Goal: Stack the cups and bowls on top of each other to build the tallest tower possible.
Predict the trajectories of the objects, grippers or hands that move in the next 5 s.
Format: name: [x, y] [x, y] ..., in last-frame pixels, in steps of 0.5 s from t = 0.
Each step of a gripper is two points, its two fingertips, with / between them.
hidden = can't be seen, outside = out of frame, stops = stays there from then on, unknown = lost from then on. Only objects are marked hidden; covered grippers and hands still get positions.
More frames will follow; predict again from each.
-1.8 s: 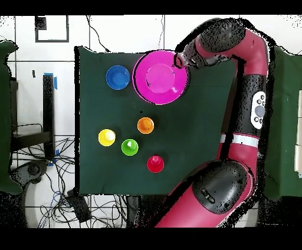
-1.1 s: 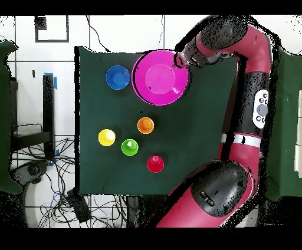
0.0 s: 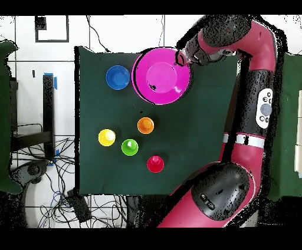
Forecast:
large pink bowl: [161, 76] [161, 76] [160, 76] [159, 78] [158, 80] stops
gripper: [177, 62]/[177, 62] [177, 62]/[177, 62] [176, 63]/[176, 63] [175, 64]/[175, 64] [172, 67]/[172, 67] [172, 68]/[172, 68] [172, 68]/[172, 68] stops

